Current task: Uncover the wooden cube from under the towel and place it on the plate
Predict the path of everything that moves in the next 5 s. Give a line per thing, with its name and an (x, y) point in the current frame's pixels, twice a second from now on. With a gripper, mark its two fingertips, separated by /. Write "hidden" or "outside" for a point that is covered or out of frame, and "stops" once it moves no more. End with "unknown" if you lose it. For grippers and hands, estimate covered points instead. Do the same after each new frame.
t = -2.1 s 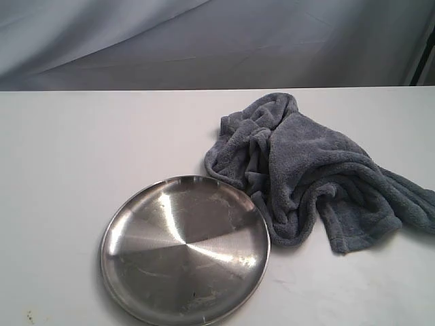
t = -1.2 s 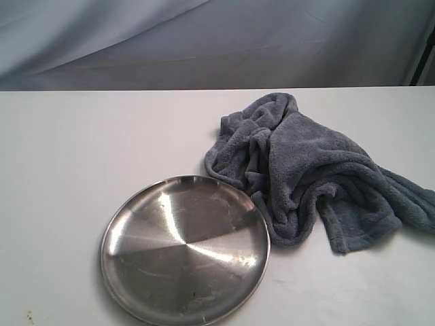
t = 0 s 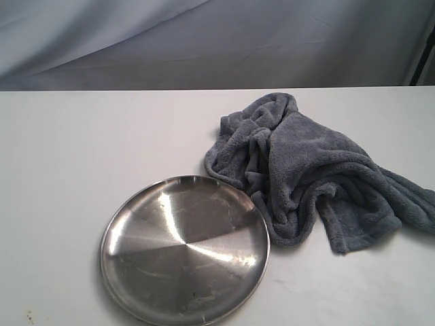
robot's left gripper: outside outside outside outside outside (75, 150)/(76, 150) (151, 172)/(152, 172) (260, 215)/(261, 216) (334, 204)/(334, 204) (376, 199)/(377, 199) (327, 171)/(327, 171)

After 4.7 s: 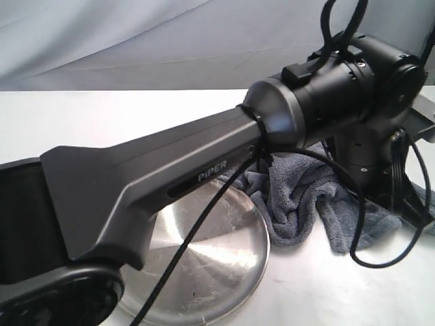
robot's left gripper: (368, 203)/(369, 203) (294, 148)/(295, 148) (267, 132)/(268, 132) (250, 192)/(251, 192) (355, 227)/(356, 227) (261, 113)/(261, 113) (301, 165)/(301, 165) (352, 212)/(353, 213) (308, 185)/(346, 227) (284, 206)/(320, 245) (290, 216)/(304, 231)

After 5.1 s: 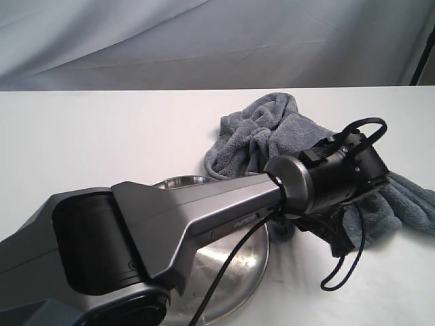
grey towel: (315, 173) (319, 171) (328, 170) (335, 152) (359, 146) (369, 166) (352, 176) (347, 178) (347, 179) (349, 180) (352, 181)
robot's left gripper: (292, 218)/(298, 225) (293, 189)/(295, 191) (286, 133)/(287, 135) (295, 84)/(296, 86) outside outside (427, 133)/(429, 135) (390, 213)/(392, 215) (364, 213)/(412, 252) (358, 175)/(416, 218) (313, 190)/(369, 233)

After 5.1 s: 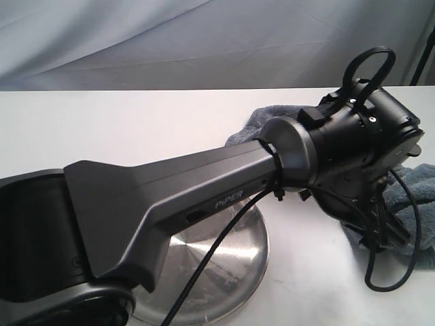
grey towel: (352, 181) (352, 181) (352, 181) (352, 181) (352, 181) (352, 181) (352, 180) (353, 179) (366, 170) (375, 161) (379, 170)
robot's left gripper: (312, 201)/(368, 246) (293, 186)/(331, 208) (255, 147)/(255, 147) (240, 136)/(248, 142) (279, 110)/(314, 156) (281, 121)/(315, 167) (290, 129)/(308, 154) (283, 112)/(283, 114) (327, 57)/(327, 59) (392, 14)/(395, 35) outside

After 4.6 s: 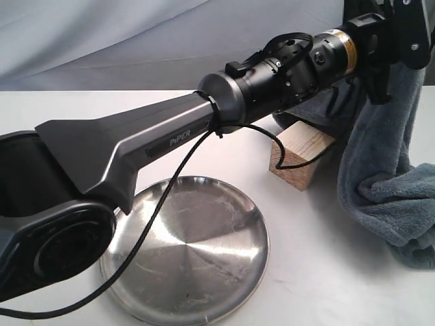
grey towel: (377, 160) (380, 173) (382, 185) (386, 189) (390, 188) (390, 188) (390, 188) (390, 188) (391, 189) (391, 191) (380, 203)
wooden cube: (302, 156) (302, 156) (302, 156) (302, 156) (302, 156) (302, 156) (302, 156) (302, 156) (301, 158) (301, 161) (288, 177)
robot's left gripper: (408, 13)/(413, 36) outside outside (400, 113)/outside (315, 104)/(377, 125) (319, 138)/(383, 147) (331, 142)/(395, 139) (346, 147)/(377, 145) (367, 160)/(399, 156) (374, 181)/(405, 183) (350, 248)/(379, 260)

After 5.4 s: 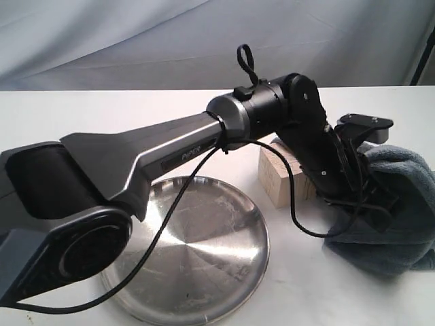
grey towel: (377, 202) (375, 200) (377, 202) (377, 202) (381, 203) (382, 204) (383, 205) (379, 189) (378, 186) (378, 197) (379, 199)
wooden cube: (289, 174) (289, 174) (289, 174) (289, 174) (292, 173) (298, 173) (304, 173) stops
robot's left gripper: (364, 215)/(393, 231) (341, 129)/(384, 155) (279, 140)/(336, 133) (303, 156)/(352, 142) (325, 156)/(326, 156) (336, 159)/(337, 159) (341, 141)/(341, 141) (345, 80)/(345, 80) (328, 63)/(328, 62) (314, 92)/(333, 95) (299, 102)/(344, 116)

